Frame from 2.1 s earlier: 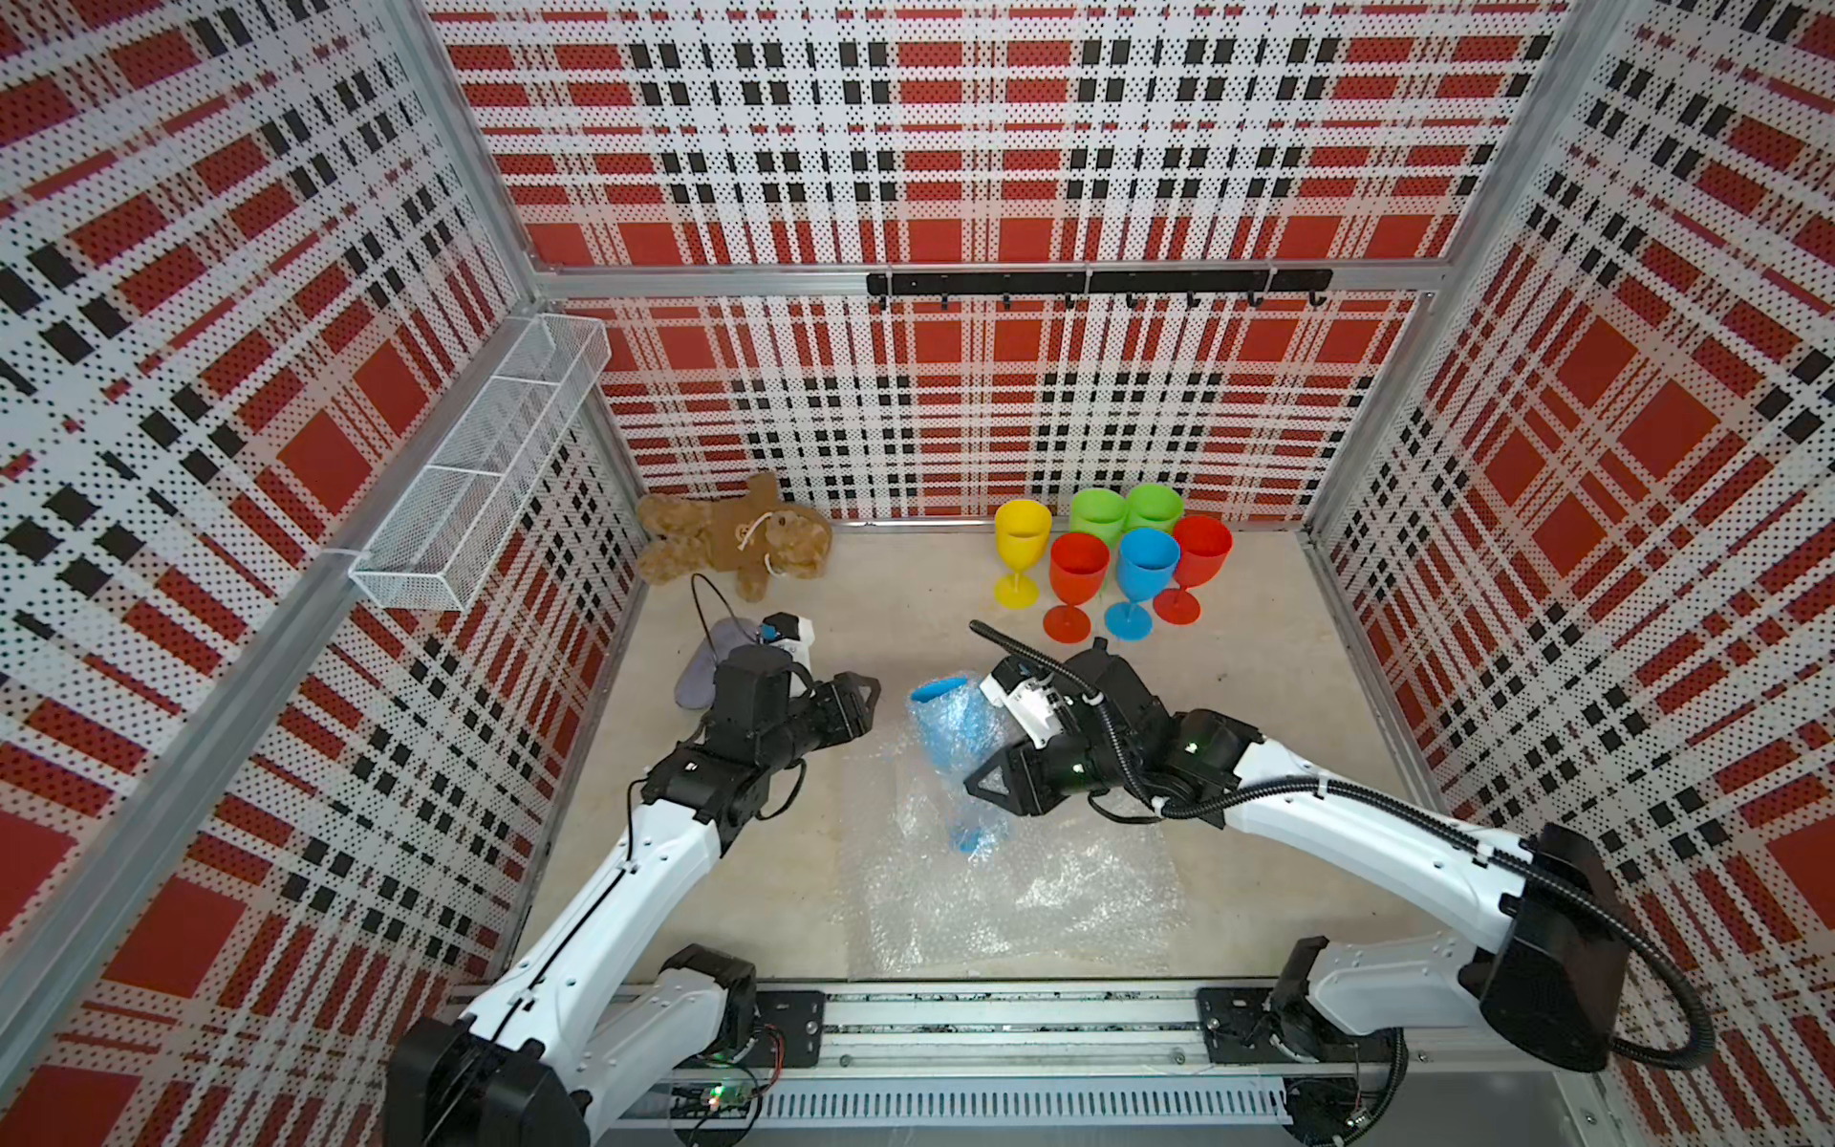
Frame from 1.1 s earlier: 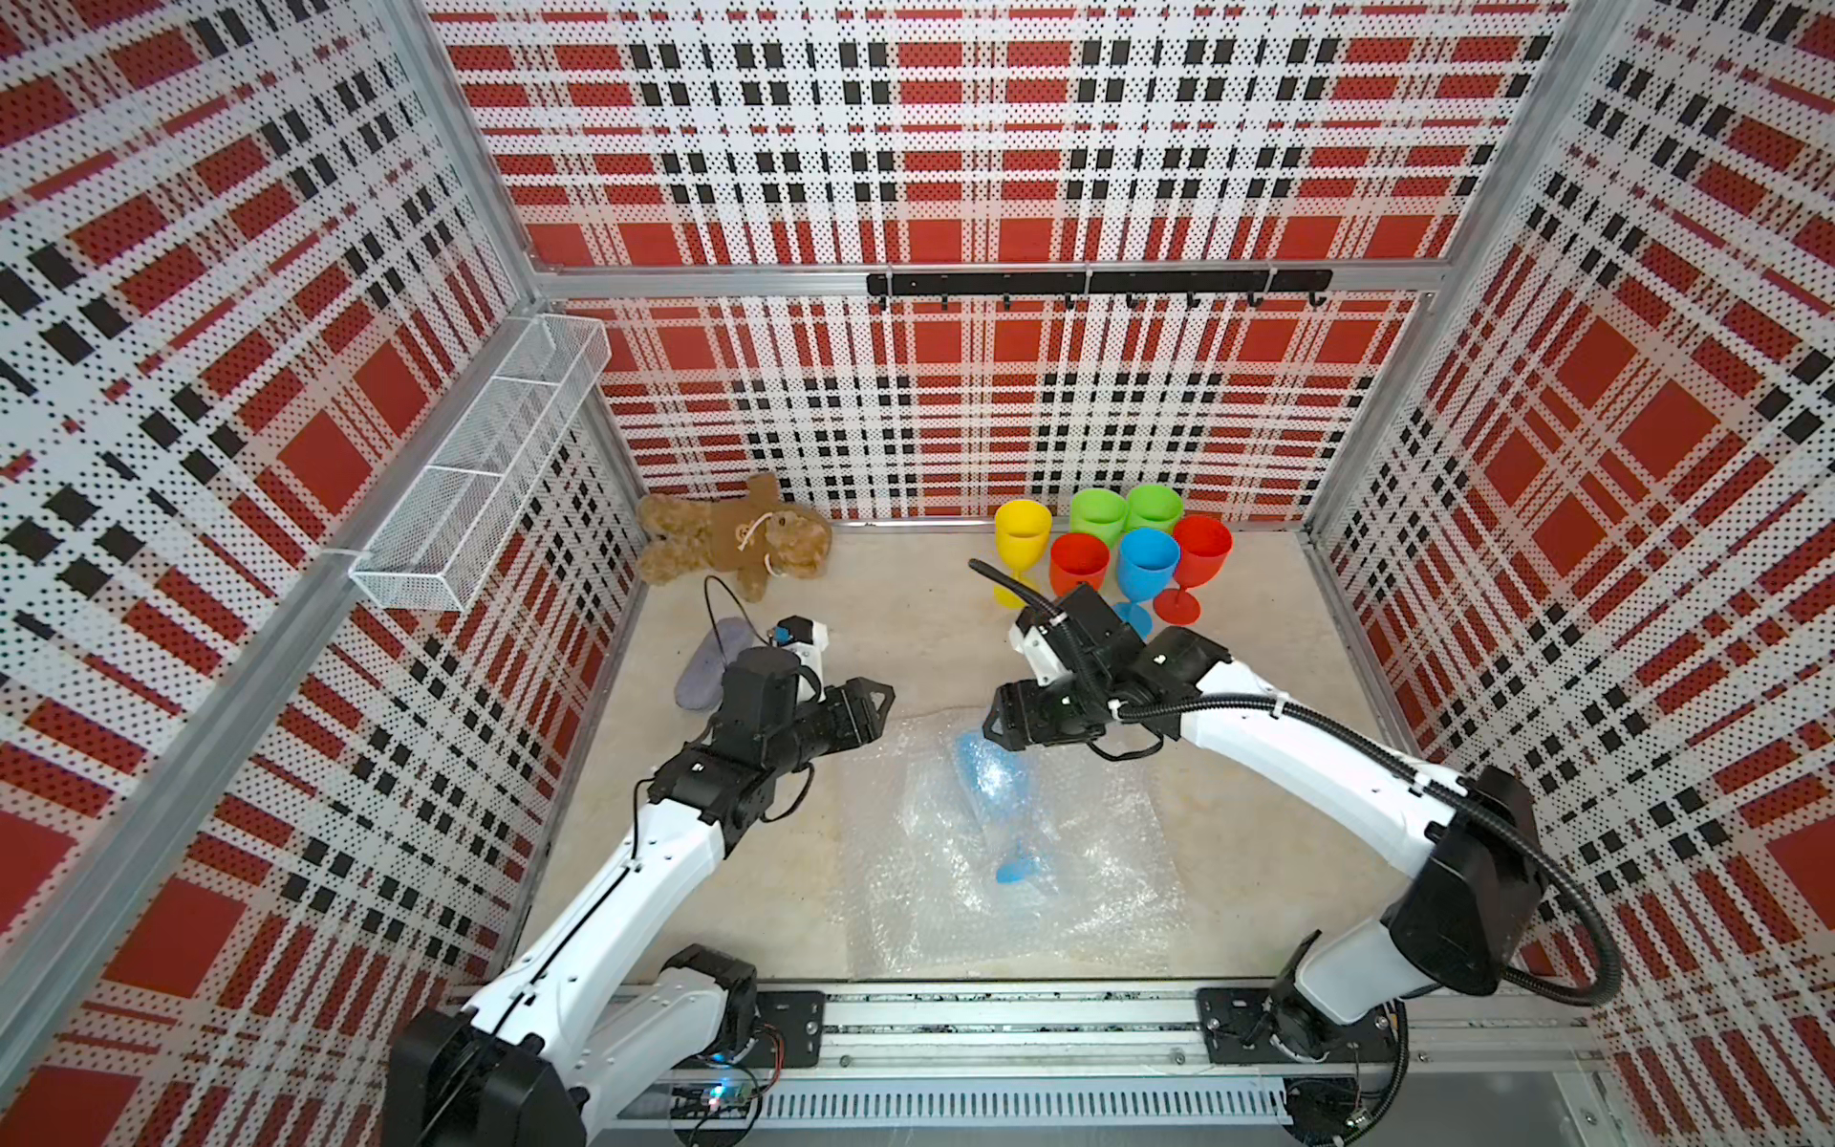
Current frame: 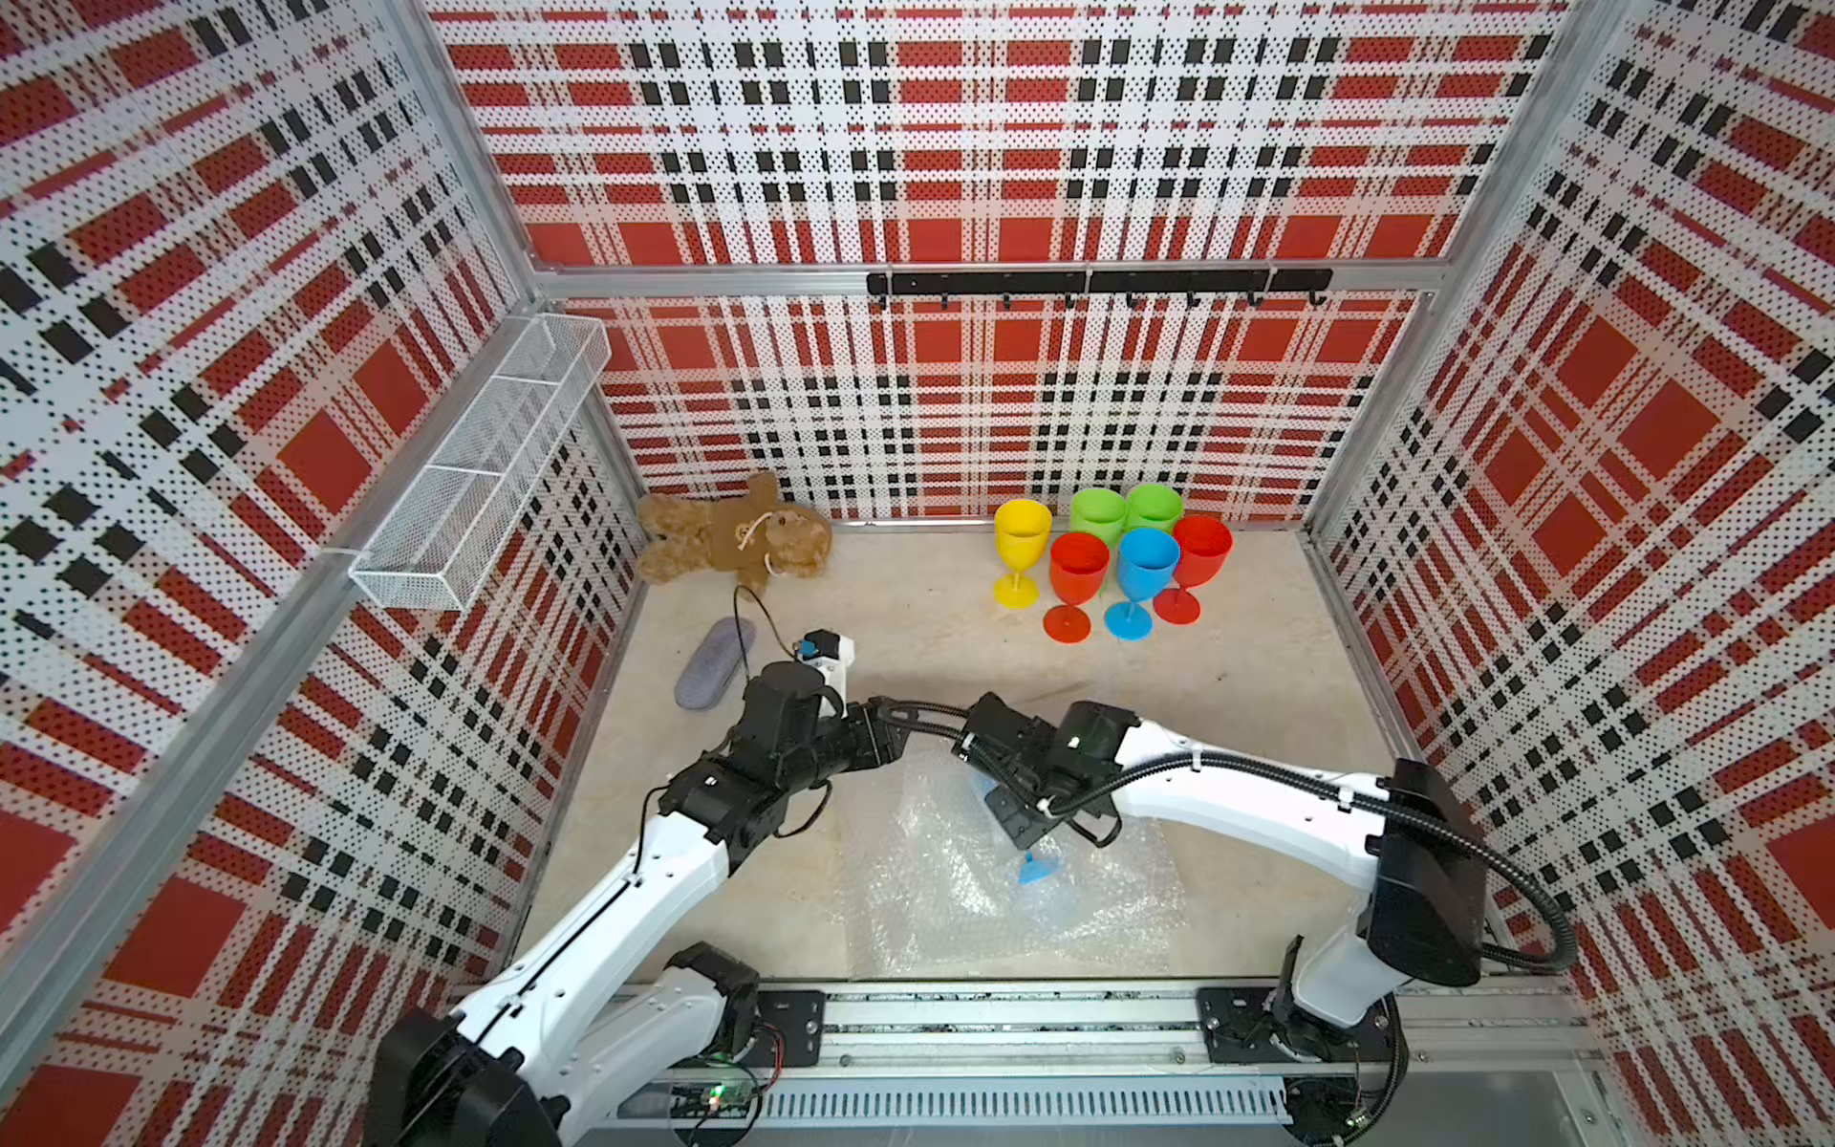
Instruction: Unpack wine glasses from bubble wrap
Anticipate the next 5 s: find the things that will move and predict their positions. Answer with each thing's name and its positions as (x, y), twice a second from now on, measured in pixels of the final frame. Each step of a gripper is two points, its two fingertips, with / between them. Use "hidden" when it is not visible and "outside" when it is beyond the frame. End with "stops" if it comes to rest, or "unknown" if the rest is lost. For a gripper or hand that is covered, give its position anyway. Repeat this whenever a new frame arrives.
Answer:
blue plastic wine glass: (1006, 803) (986, 783) stops
robot's left gripper: (881, 719)/(917, 713) (935, 762)/(974, 765) (986, 814)/(1018, 828) (996, 814)/(998, 815) (964, 805)/(967, 805) (945, 820)/(971, 823) (955, 785)/(989, 791) (975, 788)/(1009, 798) (982, 785)/(999, 790) (983, 783)/(986, 784) (976, 800)/(978, 800)
robot's right gripper: (1025, 803)/(1029, 801) (1004, 782)/(1006, 781) (995, 775)/(998, 775) (999, 775)/(1003, 774) (1021, 766)/(1026, 765) (1026, 766)/(1028, 765) (1007, 768)/(1009, 767) (1004, 768)/(1006, 767) (1000, 771)/(1002, 770) (1014, 768)/(1016, 767) (1024, 775)/(1026, 774)

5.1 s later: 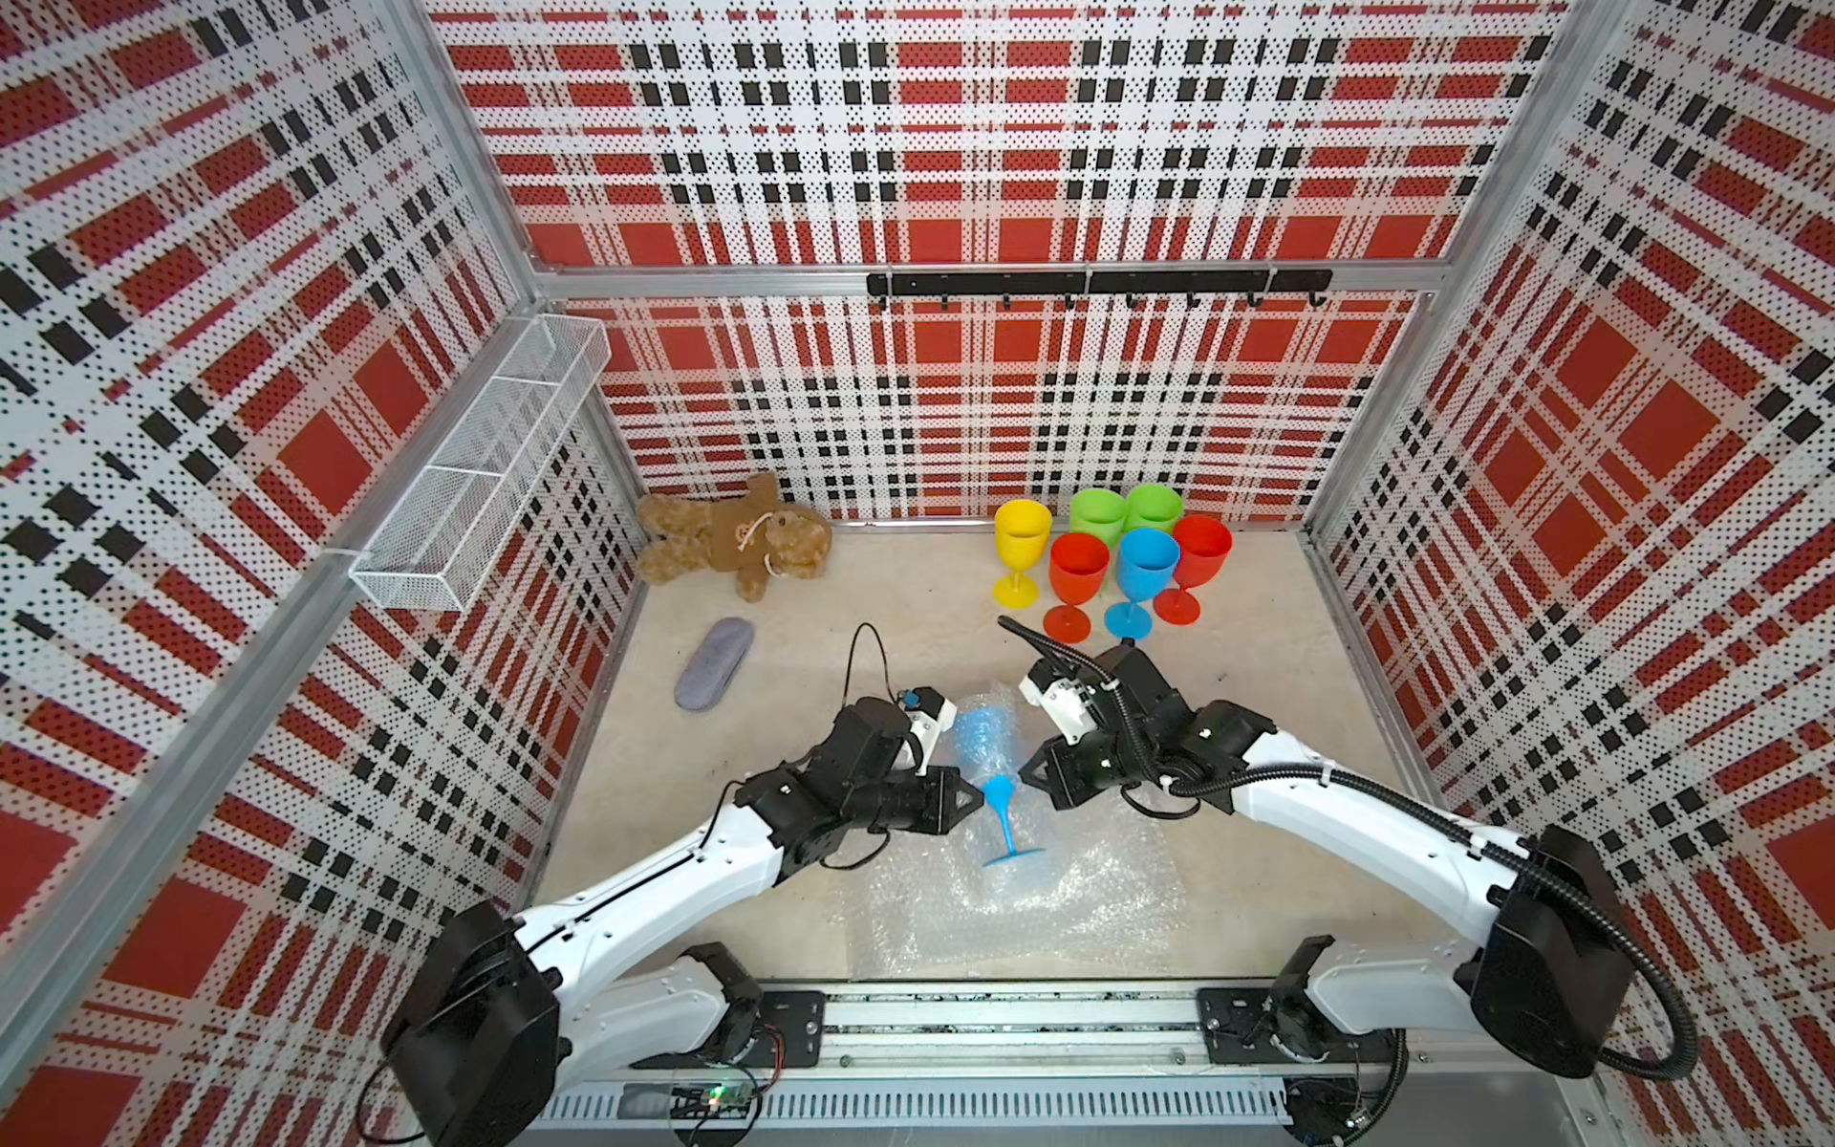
robot's left gripper: (976, 797)/(978, 798) (941, 811)/(944, 811) (938, 819)/(945, 818) (897, 795)/(940, 789) (963, 760)/(996, 764) (924, 806)/(952, 804) (919, 833)/(943, 829) (918, 780)/(956, 774) (886, 711)/(927, 712) (881, 697)/(920, 700) (879, 696)/(917, 699)
robot's right gripper: (1028, 773)/(1030, 772) (1089, 772)/(1091, 772) (1093, 795)/(1095, 795) (1092, 771)/(1124, 769) (1051, 788)/(1053, 787) (1061, 806)/(1063, 805) (1075, 806)/(1077, 806) (1065, 751)/(1099, 742) (1032, 737)/(1083, 721) (988, 766)/(1056, 754) (981, 794)/(1046, 780)

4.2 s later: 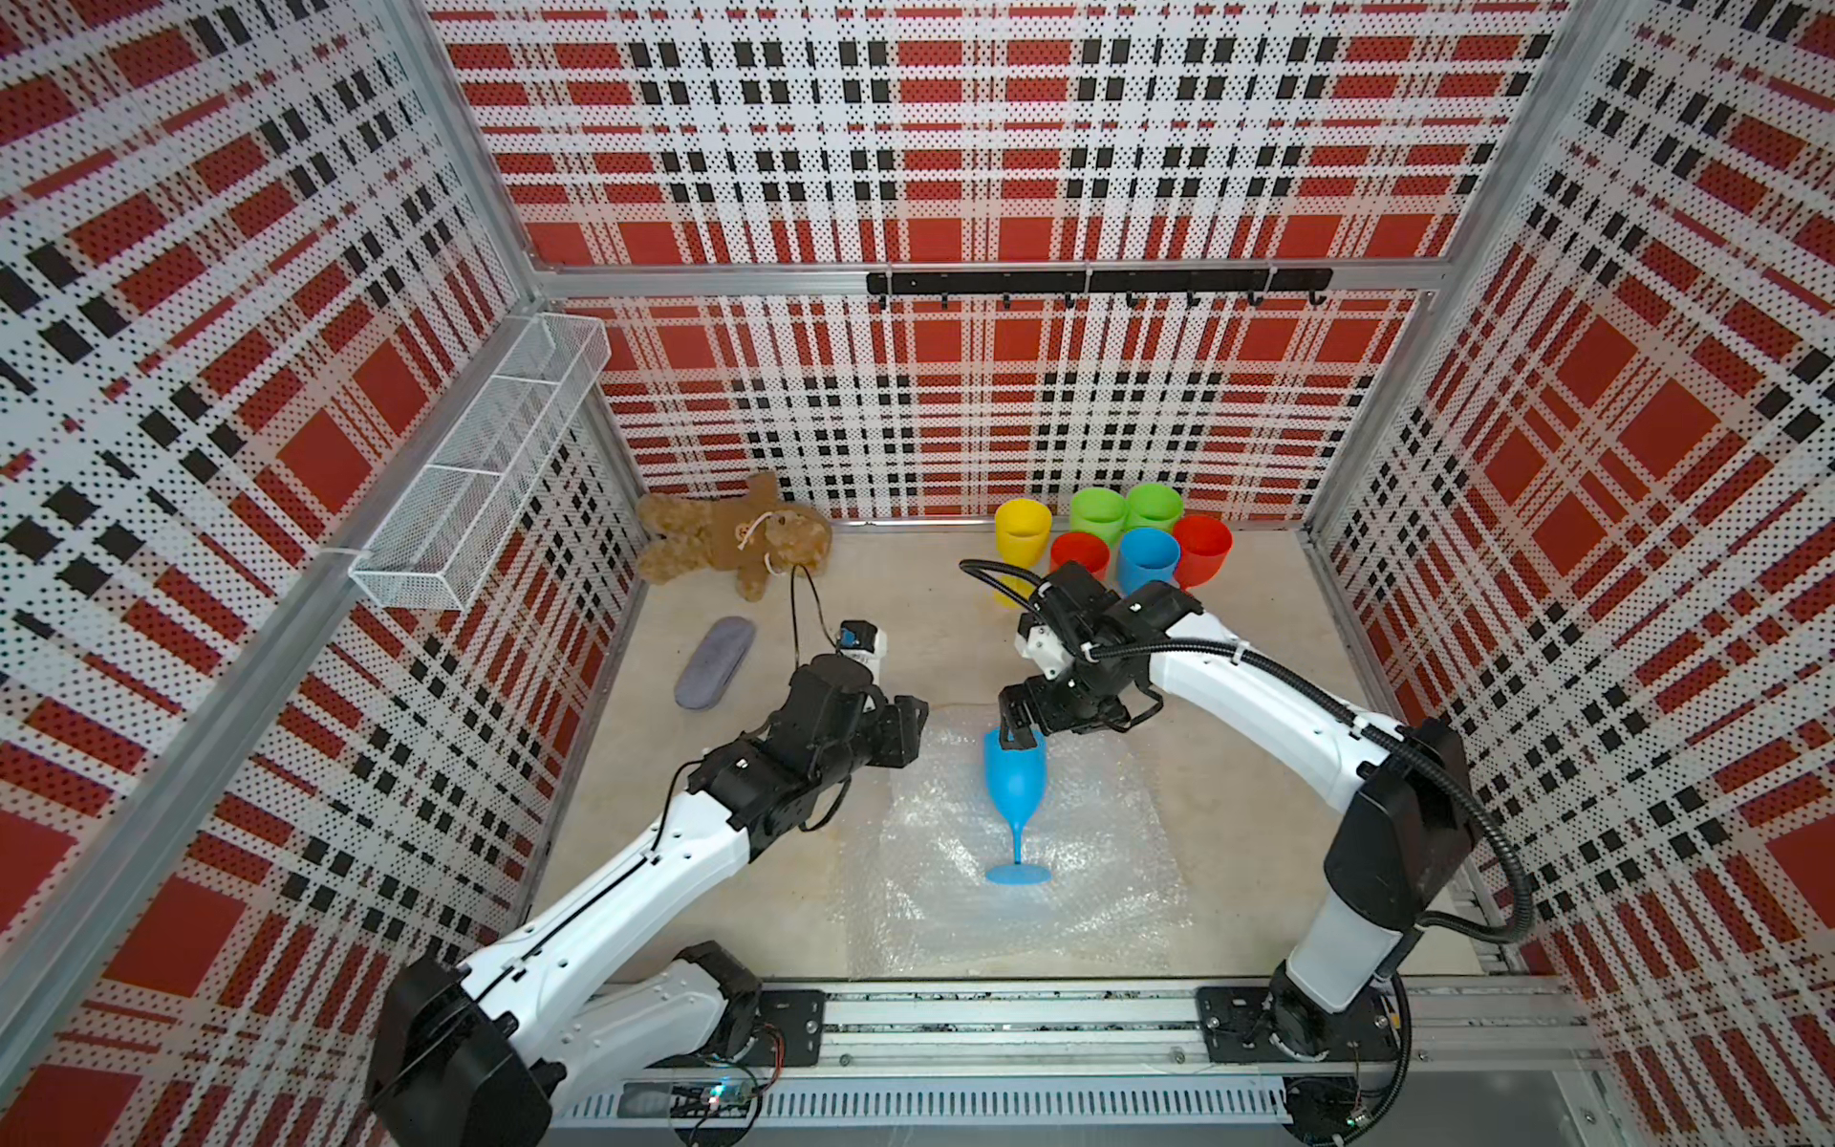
blue plastic wine glass: (1015, 800) (1018, 793) (1022, 787) (1019, 758) (1006, 697) (994, 635) (990, 605) stops
robot's right gripper: (1003, 745)/(1070, 730) (977, 780)/(1045, 766) (982, 788)/(1040, 777) (986, 742)/(1035, 734) (959, 660)/(996, 626) (960, 611)/(994, 576) (963, 601)/(997, 568) (967, 589)/(1003, 559) stops

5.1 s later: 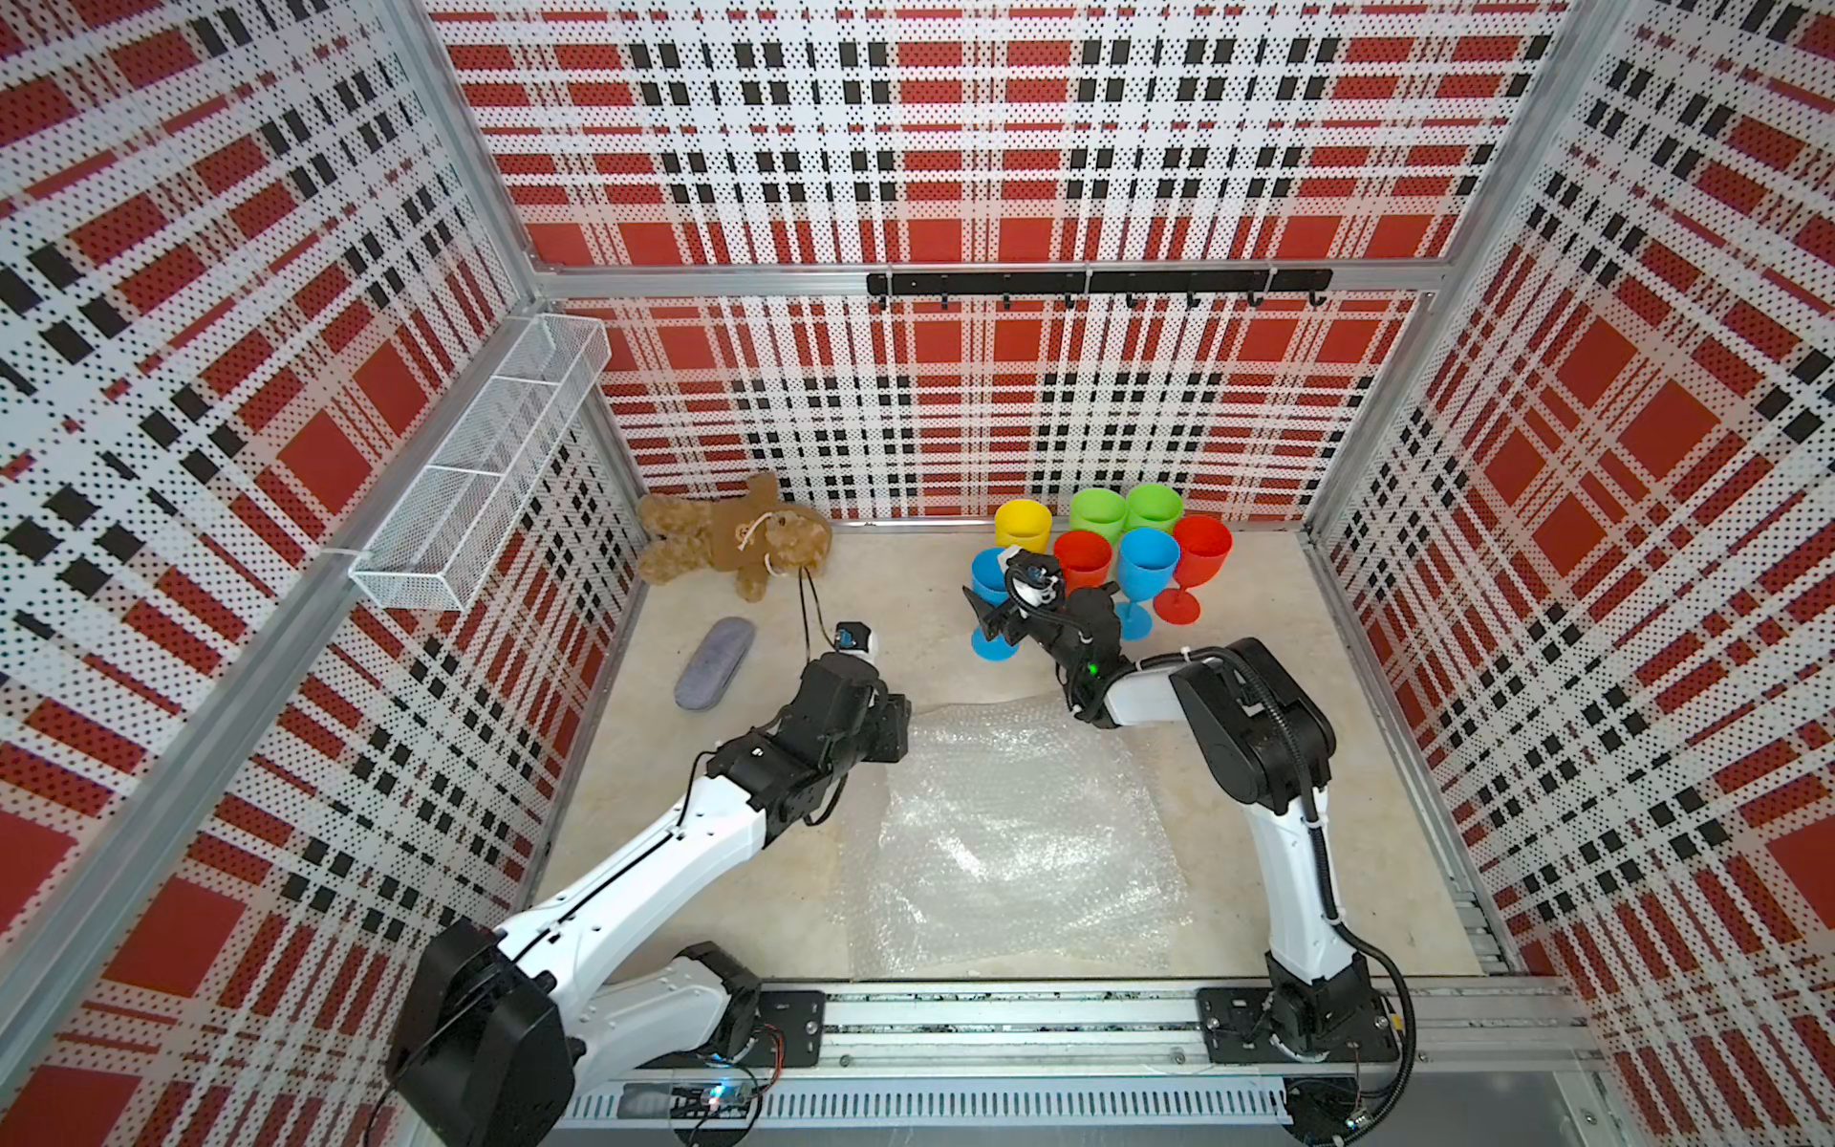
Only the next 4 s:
robot's left gripper: (868, 706)/(908, 707) (868, 706)/(908, 707) (867, 706)/(908, 707) (851, 691)/(911, 692) (770, 600)/(854, 588) (685, 695)/(761, 678) (700, 675)/(771, 658) stops
robot's right gripper: (966, 588)/(1014, 551) (965, 587)/(1016, 549) (966, 569)/(1020, 529) (978, 510)/(1039, 463) (1110, 550)/(1194, 532) (1208, 657)/(1287, 665) stops

